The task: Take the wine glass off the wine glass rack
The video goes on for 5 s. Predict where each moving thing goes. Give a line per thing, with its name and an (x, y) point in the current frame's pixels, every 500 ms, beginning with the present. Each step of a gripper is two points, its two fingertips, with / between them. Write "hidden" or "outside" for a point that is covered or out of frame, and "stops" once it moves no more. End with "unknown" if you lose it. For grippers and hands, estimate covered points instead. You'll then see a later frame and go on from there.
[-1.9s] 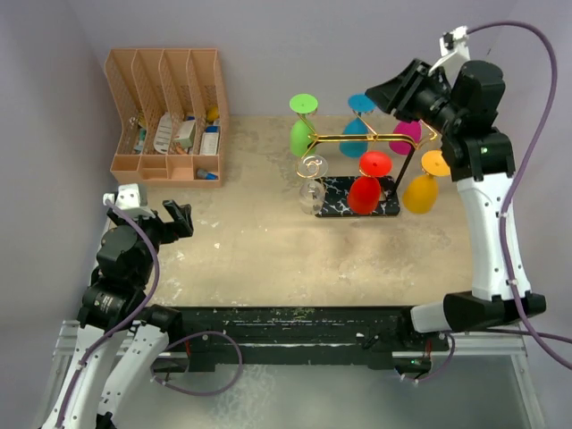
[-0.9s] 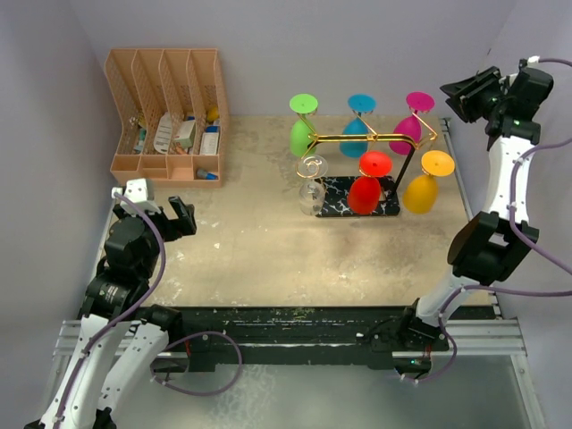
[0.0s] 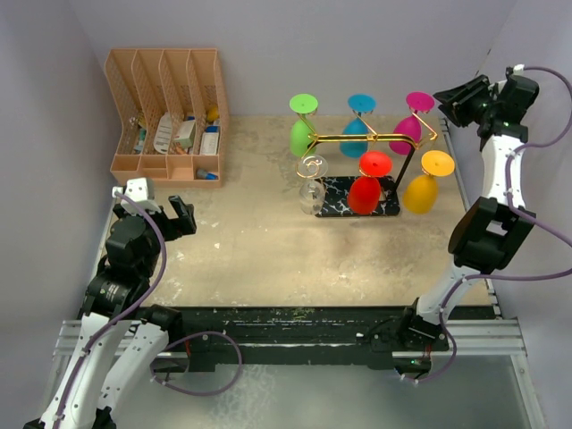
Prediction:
pink wine glass: (410, 125) (406, 125) (408, 125) (419, 121) (419, 129) (441, 115) (419, 79) (303, 102) (278, 150) (261, 180) (253, 189)
robot's left gripper: (156, 210)/(190, 205) (156, 210)/(190, 205) (156, 210)/(190, 205) (156, 210)/(190, 205) (156, 210)/(190, 205) (155, 210)/(190, 205) (158, 212)/(187, 207) (166, 212)/(190, 201) (198, 238)/(204, 219) (210, 247)/(211, 223) (216, 246)/(218, 222)
robot's right gripper: (436, 96)/(440, 106) (423, 101)/(426, 106) (425, 100)/(427, 104) (429, 97)/(429, 97) (427, 107)/(427, 107) (458, 95)/(458, 95) (416, 55)/(416, 55) (284, 113)/(284, 113) (243, 203)/(243, 203) (235, 220)/(235, 220) (226, 235)/(226, 235)

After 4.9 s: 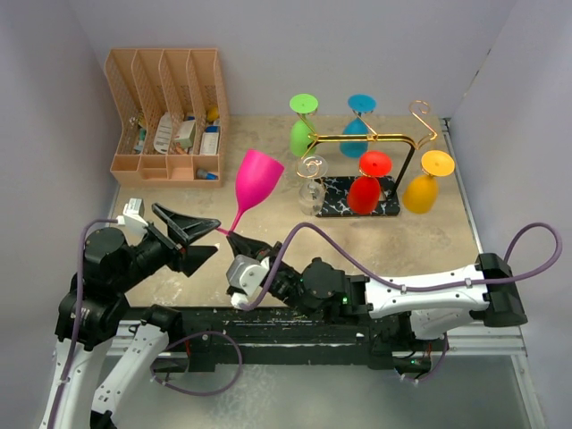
pink wine glass: (253, 189) (250, 195) (252, 203) (253, 201) (250, 201) (240, 201) (231, 209) (227, 212) (220, 203) (213, 195) (211, 213)
robot's left gripper: (216, 246)/(218, 222) (221, 243)/(221, 223) (225, 241)/(224, 230) (228, 240)/(228, 231) (230, 236)/(230, 236) (208, 226)/(208, 226) (201, 229)/(201, 229) (198, 232)/(198, 232) (197, 233)/(197, 233) (140, 246)/(158, 230) (127, 246)/(153, 233)
robot's right gripper: (227, 234)/(227, 234) (225, 242)/(225, 242) (228, 247)/(228, 247) (229, 247)/(229, 247) (231, 254)/(236, 245) (258, 243)/(273, 223) (253, 164)/(270, 148) (244, 192)/(256, 177) (239, 193)/(239, 193) (228, 179)/(228, 179) (222, 207)/(222, 207)

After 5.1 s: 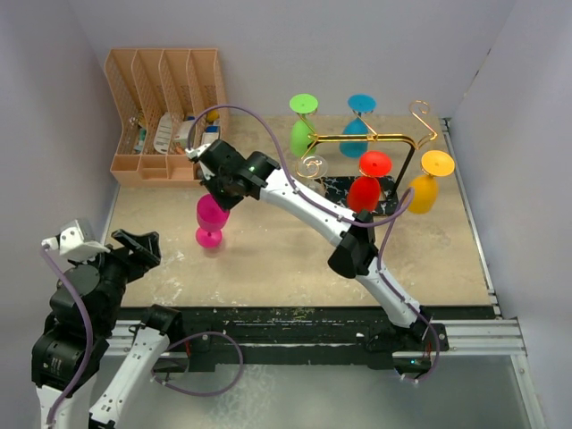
pink wine glass: (212, 219) (217, 209) (218, 204) stops
robot's right gripper: (223, 206)/(223, 206) (229, 197)/(229, 197) (220, 196)/(229, 188) (218, 161)/(235, 151) (317, 88)/(331, 90) (428, 113)/(441, 124) (427, 156)/(438, 169) (413, 99)/(426, 107) (458, 117)/(465, 128) (458, 157)/(465, 170) (450, 166)/(455, 178)

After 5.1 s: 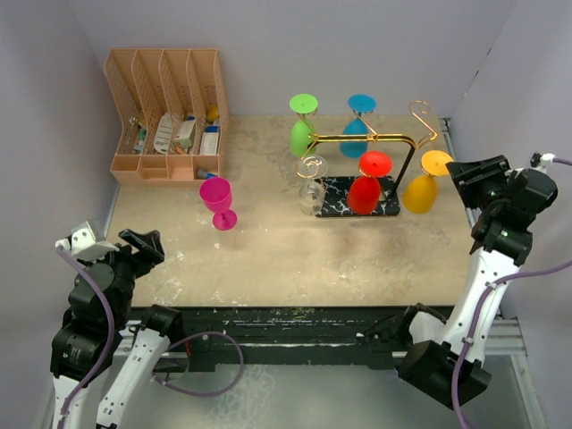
yellow wine glass: (426, 184) (426, 184) (435, 182) (433, 181) (429, 183) (426, 180) (443, 160) (459, 107) (357, 84) (281, 125) (263, 169)
robot's left gripper: (130, 243)/(155, 231) (129, 243)/(154, 231) (128, 244)/(154, 231) (128, 244)/(153, 231) (128, 244)/(153, 231) (128, 244)/(153, 231) (128, 244)/(153, 231) (132, 242)/(159, 229) (163, 213)/(190, 204) (187, 204)/(201, 191) (220, 220)/(221, 195)
robot's right gripper: (451, 164)/(455, 176) (449, 162)/(452, 171) (452, 161)/(452, 161) (451, 161)/(451, 161) (446, 166)/(446, 166) (448, 161)/(448, 161) (462, 148)/(462, 148) (476, 90)/(476, 90) (348, 76)/(348, 76) (260, 145)/(260, 145) (238, 208)/(238, 208)

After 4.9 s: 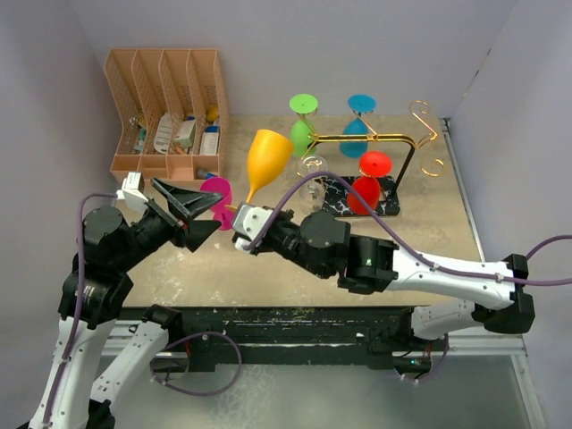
yellow wine glass: (264, 168) (257, 175) (259, 181) (252, 188) (231, 210) (224, 232) (222, 235) (220, 233) (220, 191) (233, 128) (237, 139)
robot's left gripper: (220, 220)/(220, 195) (229, 224)/(227, 199) (233, 220)/(232, 213) (234, 218)/(234, 218) (206, 226)/(206, 226) (187, 240)/(187, 240) (185, 242)/(185, 242) (183, 241)/(183, 241) (165, 240)/(177, 233) (143, 229)/(168, 218) (144, 229)/(171, 220)
robot's right gripper: (240, 207)/(240, 207) (233, 220)/(233, 220) (233, 230)/(233, 230) (238, 254)/(243, 239) (280, 237)/(288, 225) (245, 210)/(264, 188) (232, 213)/(248, 191) (241, 207)/(244, 203) (243, 172)/(243, 172) (253, 123)/(253, 123) (257, 129)/(257, 129)

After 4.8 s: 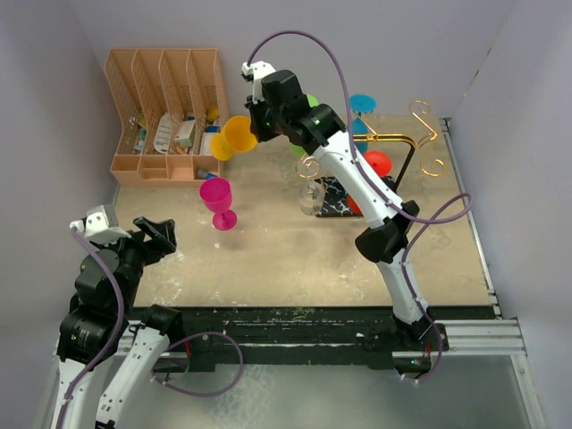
yellow wine glass: (235, 137) (242, 143) (241, 156) (240, 167) (242, 174) (243, 176) (244, 180) stops
robot's right gripper: (253, 129)/(253, 129) (258, 135)/(258, 135) (252, 150)/(252, 150) (253, 160)/(253, 160) (255, 163)/(255, 163) (254, 163)/(255, 162) (253, 166)/(255, 165) (246, 170)/(257, 162) (248, 123)/(264, 115) (335, 123)/(347, 125) (397, 148)/(412, 159)

